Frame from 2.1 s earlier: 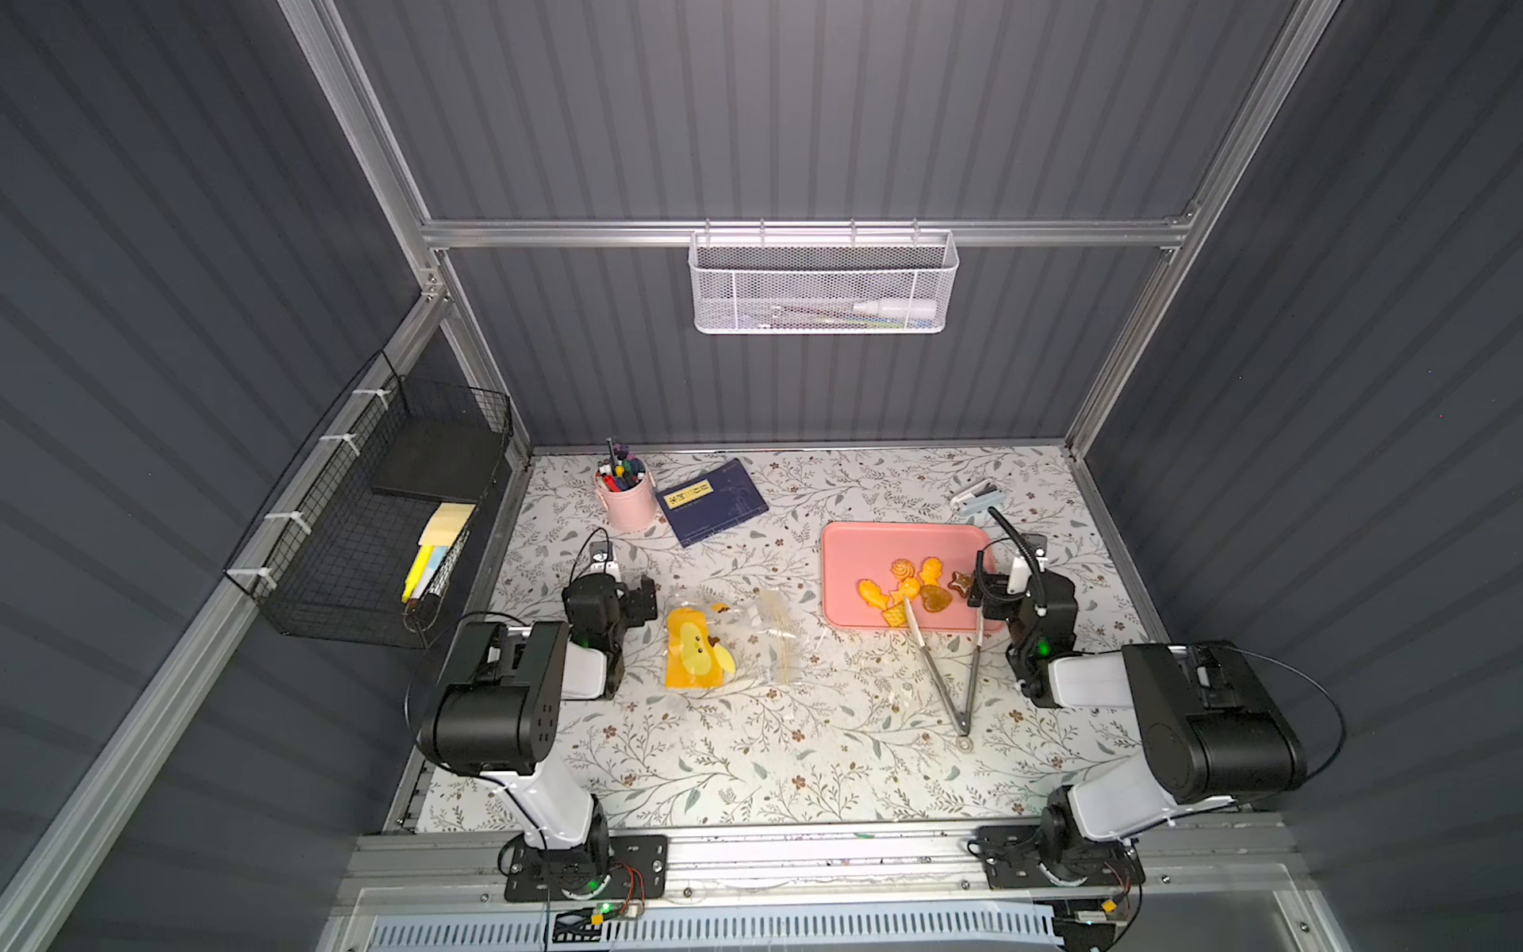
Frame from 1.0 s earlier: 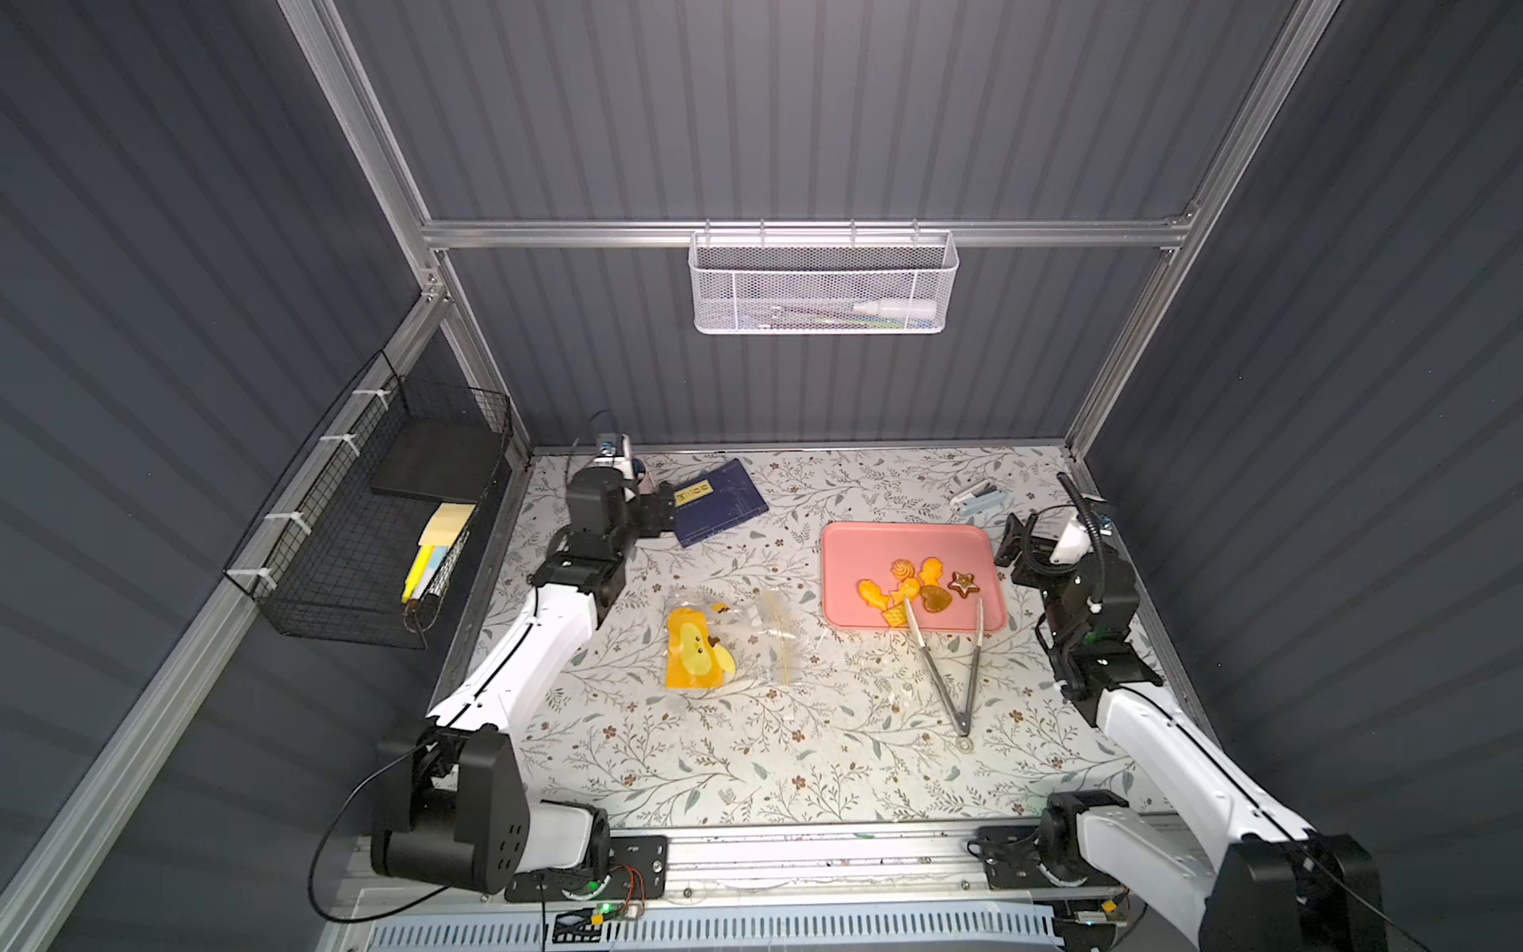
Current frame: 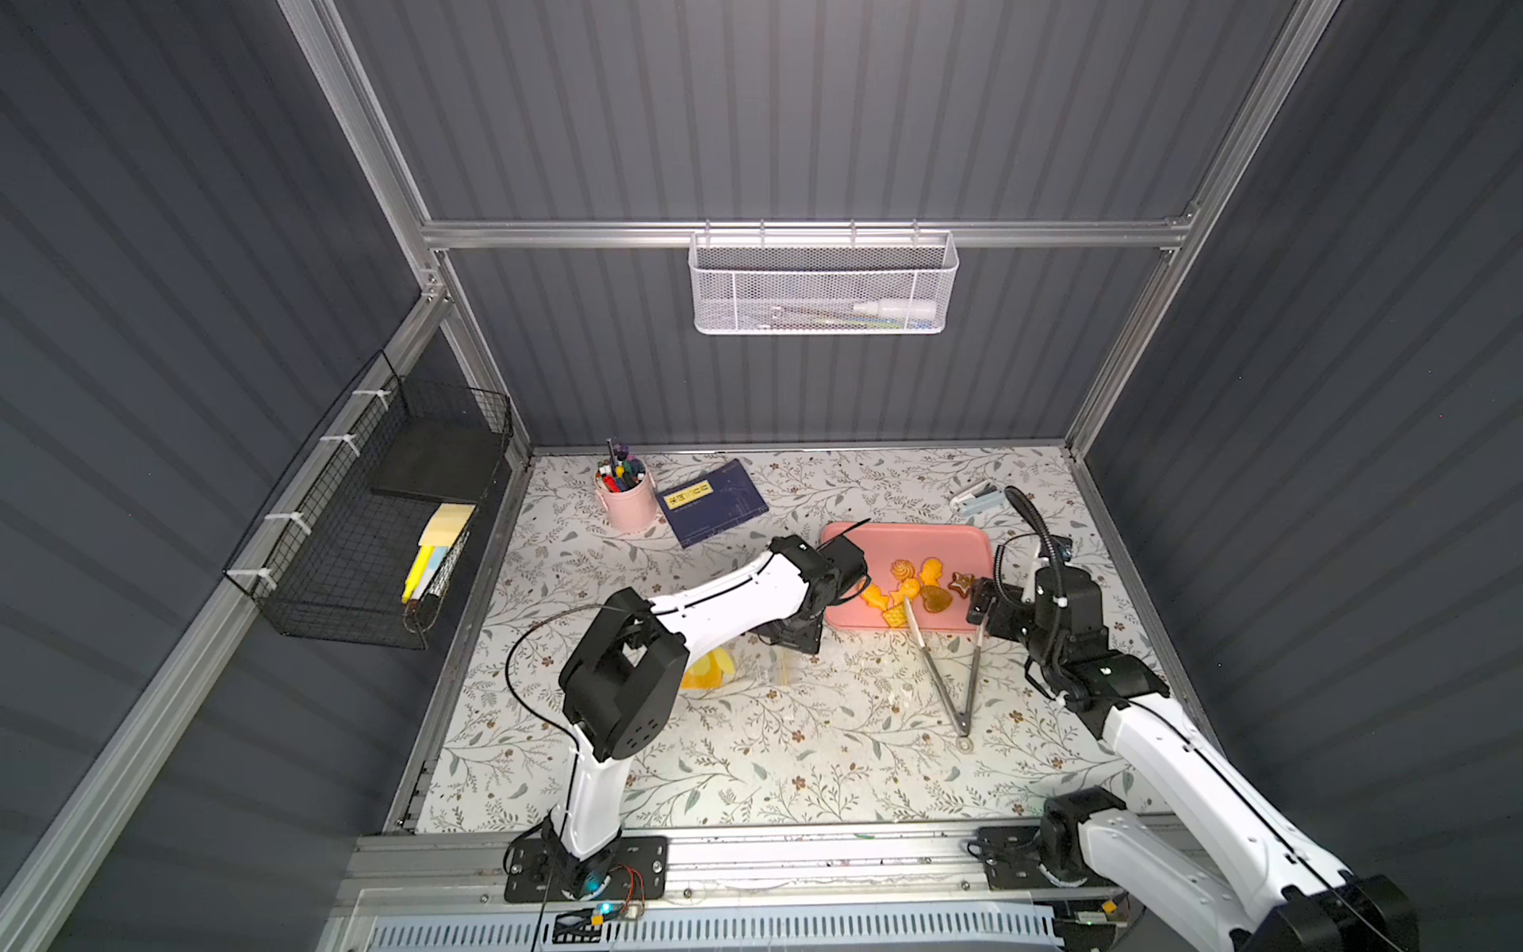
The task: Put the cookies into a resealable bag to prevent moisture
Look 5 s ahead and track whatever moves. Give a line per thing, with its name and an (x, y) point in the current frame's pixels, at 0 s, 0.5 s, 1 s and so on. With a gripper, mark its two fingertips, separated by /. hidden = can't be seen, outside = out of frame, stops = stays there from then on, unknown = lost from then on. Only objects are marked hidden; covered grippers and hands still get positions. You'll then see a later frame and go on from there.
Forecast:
clear resealable bag with yellow print: (731, 640) (744, 646) (761, 636) (771, 634) (772, 628) (776, 627) (778, 621) (773, 610) (773, 608) (763, 611) (745, 613)
robot's left gripper: (743, 625)/(792, 639) (769, 640)/(772, 641) (781, 615)/(782, 615) (795, 615)/(795, 615) (771, 617)/(809, 622) (768, 627)/(821, 631) (762, 633)/(812, 634) (785, 610)/(786, 610) (781, 616)/(781, 616) (784, 619)/(784, 619) (753, 602)/(753, 601)
robot's right gripper: (974, 584)/(1034, 598) (924, 607)/(975, 612) (837, 633)/(877, 637) (806, 611)/(823, 616) (811, 612)/(812, 612) (818, 615)/(819, 615) (819, 609)/(820, 609) (808, 617)/(811, 618) (825, 594)/(870, 604) (946, 676)/(1013, 687) (926, 696)/(988, 704)

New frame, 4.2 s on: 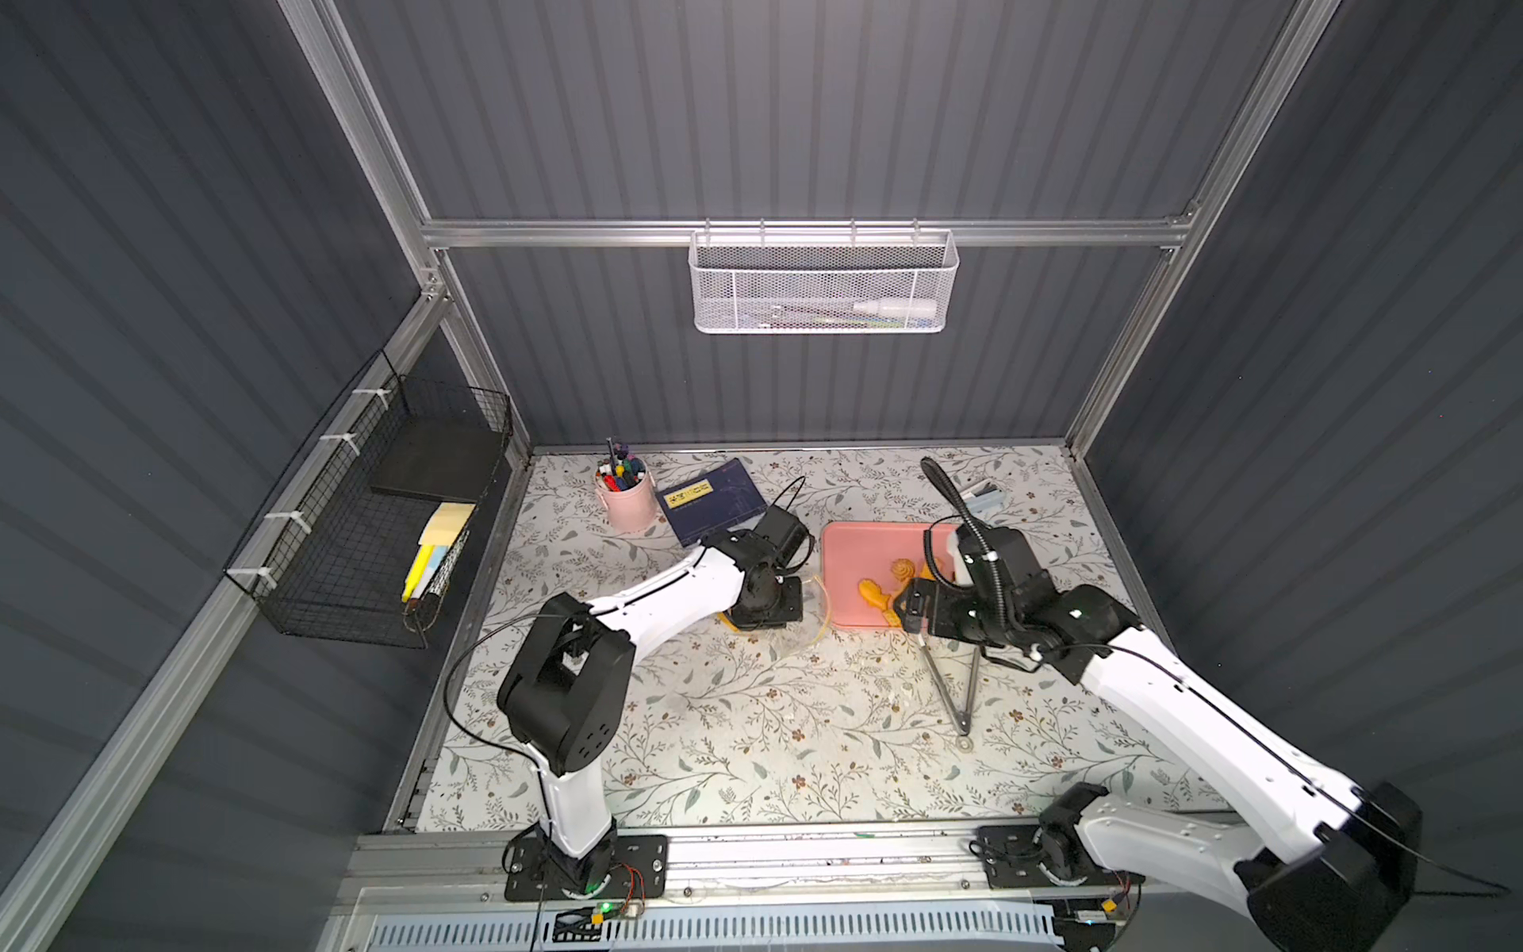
clear resealable bag with yellow print: (773, 609) (755, 612) (742, 614) (753, 616) (757, 616) (761, 616) (761, 616) (769, 606) (771, 597) stops
metal tongs with white tips: (952, 666) (952, 666) (953, 666) (957, 656) (955, 619) (947, 619) (923, 610) (914, 605) stops
robot's left gripper: (781, 620)/(782, 620) (772, 614)/(773, 613) (751, 627)/(752, 627) (779, 624)/(780, 624) (787, 622)/(787, 622) (790, 628)/(791, 628) (790, 628)/(791, 627) (796, 615)/(797, 614) stops
robot's right gripper: (894, 605)/(951, 615) (941, 695)/(1007, 704) (928, 694)/(984, 702) (942, 678)/(977, 685) (948, 639)/(982, 639) (942, 640)/(975, 634) (906, 617)/(933, 606) stops

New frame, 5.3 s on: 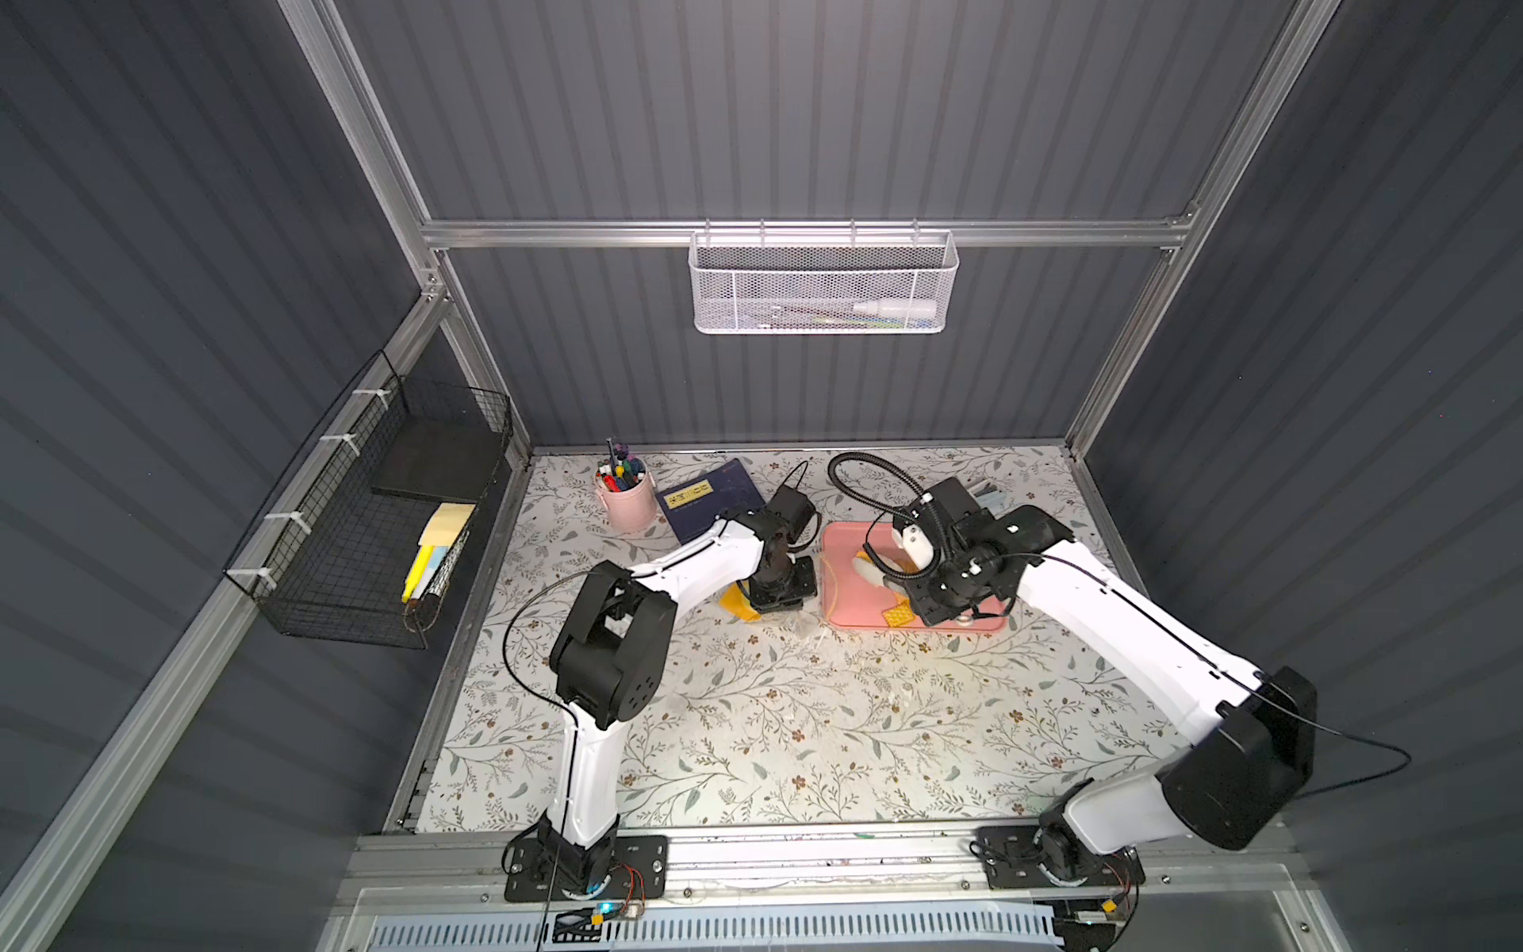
metal tongs with white tips: (919, 593) (898, 599) (898, 596) (924, 589) (977, 608) (974, 613) (945, 601) (896, 597) (901, 585) (968, 593) (993, 597)
orange fish-shaped cookie: (869, 576) (843, 584) (824, 589) (814, 590) hidden hidden hidden hidden hidden hidden hidden
brown round cookie: hidden hidden hidden hidden (938, 604) (938, 602) (900, 583) (844, 584) (828, 593) stops
robot's right gripper: (915, 608)/(931, 601) (887, 631)/(902, 629) (871, 616)/(893, 617) (925, 600)/(950, 600) (964, 636)/(995, 635) (961, 640)/(985, 638) (945, 619)/(966, 618) (875, 615)/(892, 615) (878, 604)/(902, 605) (969, 610)/(999, 611) (980, 618)/(1009, 615)

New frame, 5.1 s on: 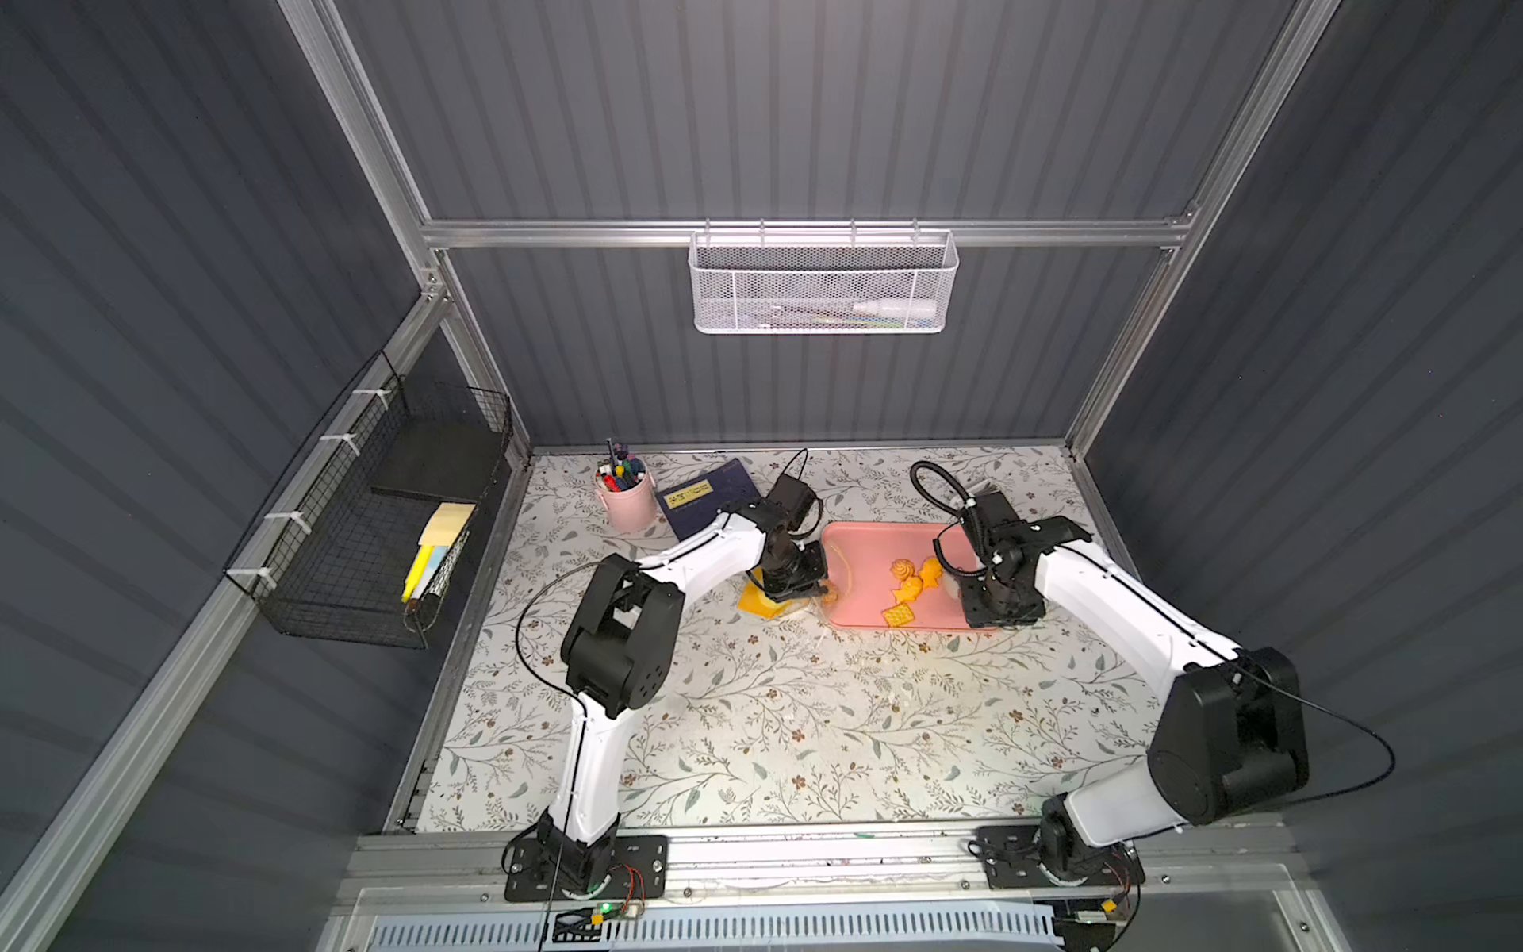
metal tongs with white tips: (995, 597) (986, 589) (916, 595) (893, 597) (912, 592) (944, 591) (977, 591) (984, 592) (975, 587) (940, 588) (894, 594)
brown star cookie: (964, 583) (939, 568) (864, 570) (839, 577) stops
orange fish-shaped cookie: (930, 571) (928, 575) (928, 576) hidden hidden hidden (945, 578) (943, 577) (930, 560) (889, 558) (840, 572)
robot's right gripper: (977, 619)/(1004, 617) (977, 609)/(998, 608) (905, 620)/(922, 619) (882, 617)/(906, 618) (941, 597)/(969, 598) (952, 602)/(981, 600) (974, 605)/(1005, 602) (964, 609)/(993, 606) (967, 602)/(987, 601) (917, 608)/(933, 608) (883, 613)/(904, 614)

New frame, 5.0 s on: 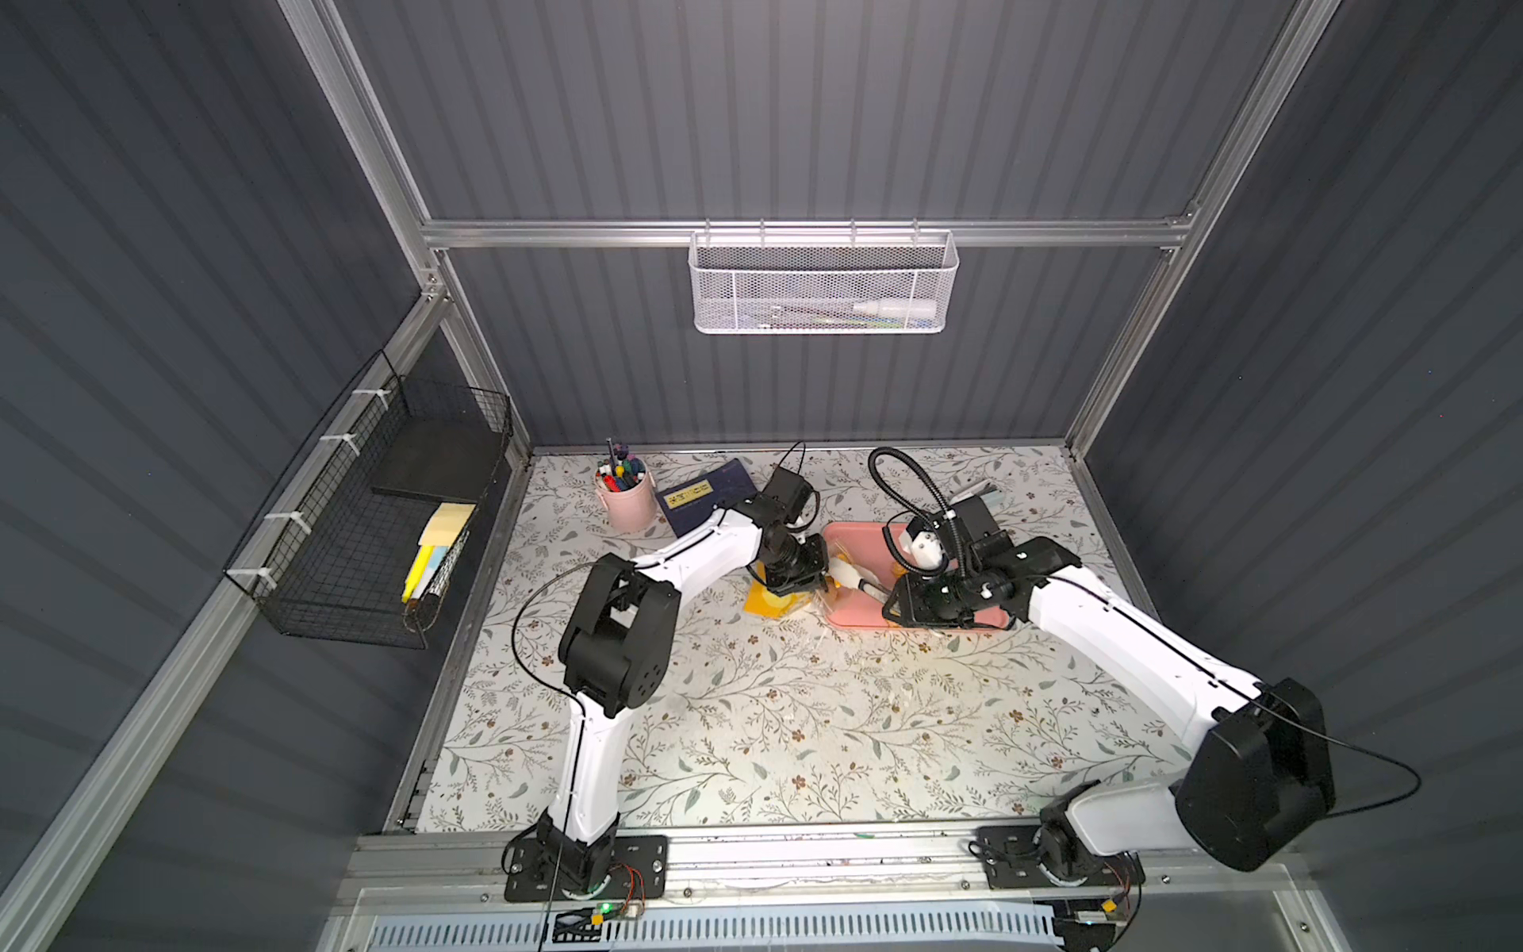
metal tongs with white tips: (892, 595) (921, 576) (957, 602) (954, 606) (965, 598) (951, 590) (907, 588) (927, 575) (943, 585) (947, 590) (932, 590)
orange fish-shaped cookie: (840, 571) (838, 585) (828, 576) (823, 583) (823, 583) hidden (823, 590) hidden (811, 583) stops
orange flower-shaped cookie: hidden (907, 588) (907, 588) (909, 584) (913, 574) (887, 558) (847, 566) (841, 583) stops
robot's right gripper: (884, 613)/(904, 614) (915, 593)/(939, 594) (942, 620)/(973, 620) (945, 637)/(967, 633) (954, 618)/(972, 616) (936, 606)/(953, 605) (896, 606)/(912, 604) (901, 595)/(923, 592) (928, 605)/(959, 601) (930, 613)/(952, 608) (934, 596)/(952, 592)

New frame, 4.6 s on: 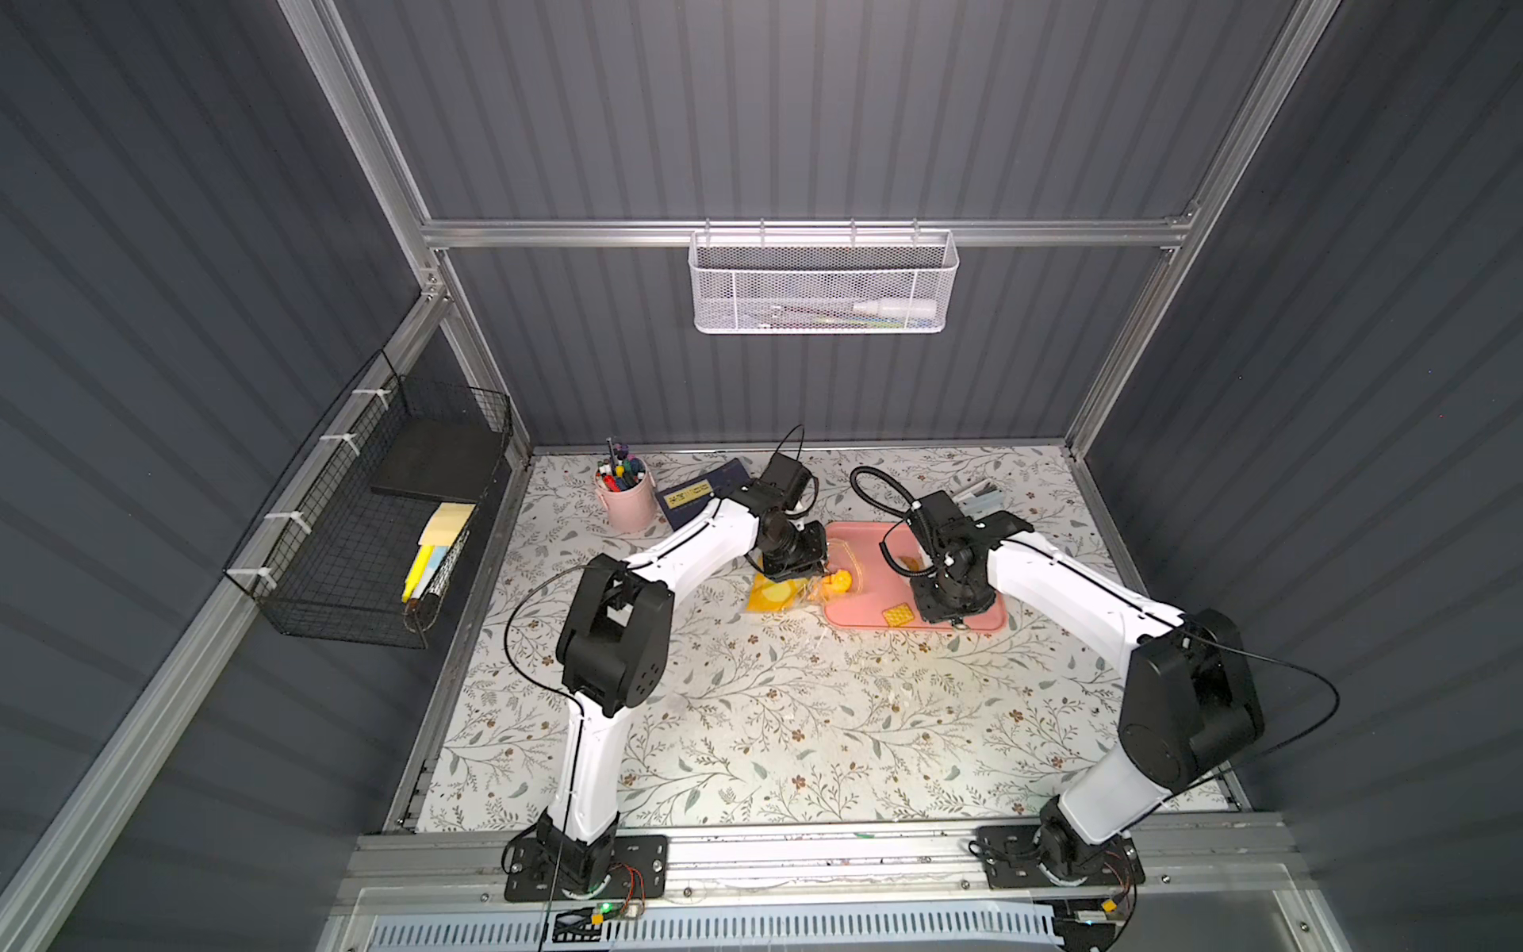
metal tongs with white tips: (947, 590) (927, 589) (907, 588) (917, 603) (946, 626) (942, 624) (947, 617) (947, 608) (951, 602) stops
round golden cookie: (909, 569) (883, 568) (856, 567) (833, 569) (823, 576) stops
robot's right gripper: (931, 612)/(950, 608) (926, 595)/(943, 592) (884, 608)/(903, 605) (918, 602)/(948, 596) (945, 651)/(978, 641) (936, 650)/(964, 638) (944, 650)/(964, 642) (942, 623)/(961, 616) (940, 623)/(968, 611) (950, 625)/(977, 613) (955, 629)/(974, 620)

